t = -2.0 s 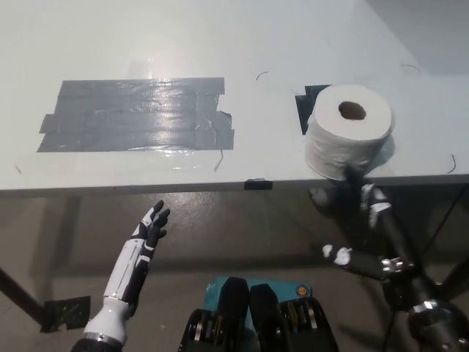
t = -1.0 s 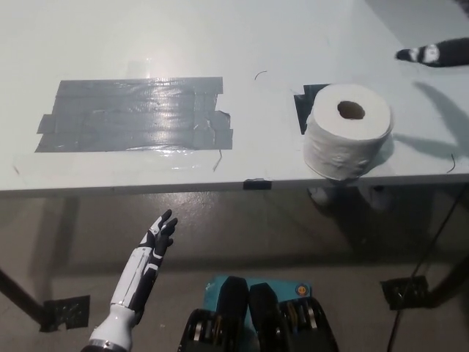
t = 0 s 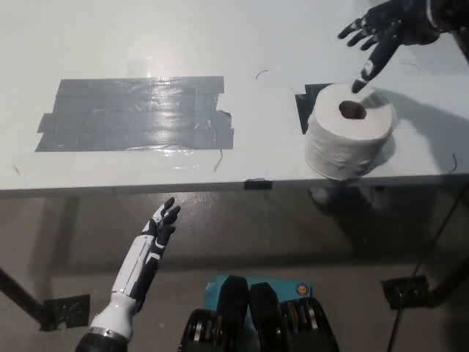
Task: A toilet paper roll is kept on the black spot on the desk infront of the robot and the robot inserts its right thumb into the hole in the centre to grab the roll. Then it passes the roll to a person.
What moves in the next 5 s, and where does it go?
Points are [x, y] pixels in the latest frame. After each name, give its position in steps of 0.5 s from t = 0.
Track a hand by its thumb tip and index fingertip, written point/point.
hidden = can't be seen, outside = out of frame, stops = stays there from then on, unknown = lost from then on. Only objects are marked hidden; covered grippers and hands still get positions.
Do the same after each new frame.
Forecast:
white toilet paper roll: [349, 132] [349, 132] [349, 132] [349, 132] [349, 132] [349, 132] [349, 132] [348, 131] [347, 127] [357, 115] [372, 105]
left robot hand: [152, 219]/[173, 197] [152, 219]/[174, 198] [152, 217]/[174, 196] [152, 216]/[174, 195] [152, 216]/[174, 196] [152, 215]/[175, 194] [153, 212]/[175, 192] [153, 210]/[176, 190] [154, 205]/[177, 185] [155, 203]/[177, 182] [155, 201]/[178, 180]
right robot hand: [353, 92]/[338, 37] [344, 100]/[328, 47] [361, 105]/[339, 62] [358, 112]/[339, 65] [353, 116]/[336, 70] [350, 118]/[334, 71] [346, 117]/[327, 73] [345, 117]/[328, 77] [349, 113]/[347, 81] [372, 107]/[382, 80] [387, 119]/[396, 96]

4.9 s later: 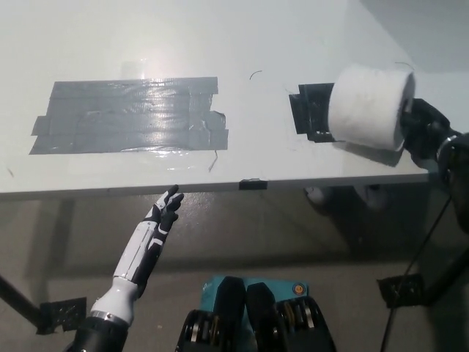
white toilet paper roll: [371, 108] [376, 93] [380, 77] [372, 56] [362, 51] [300, 41] [283, 42] [264, 39] hidden hidden hidden
left robot hand: [155, 205]/[177, 185] [158, 183]/[180, 163] [159, 172]/[182, 152] [160, 170]/[182, 150] [160, 167]/[183, 146] [160, 167]/[184, 147] [160, 167]/[183, 146] [161, 166]/[184, 146] [161, 183]/[185, 163] [160, 216]/[183, 197] [157, 242]/[180, 222]
right robot hand: [388, 120]/[396, 97] [382, 117]/[398, 93] [384, 111]/[406, 88] [379, 102]/[403, 76] [372, 96]/[395, 67] [320, 57]/[337, 29] [300, 51]/[325, 17] [280, 50]/[305, 3] [314, 49]/[349, 0] [325, 156]/[364, 65] [320, 265]/[362, 194]
human hand: outside outside [278, 29]/[297, 45] [229, 71]/[249, 126] [225, 85]/[249, 149] [231, 43]/[250, 122] [231, 20]/[239, 90] [222, 13]/[227, 77] outside outside outside

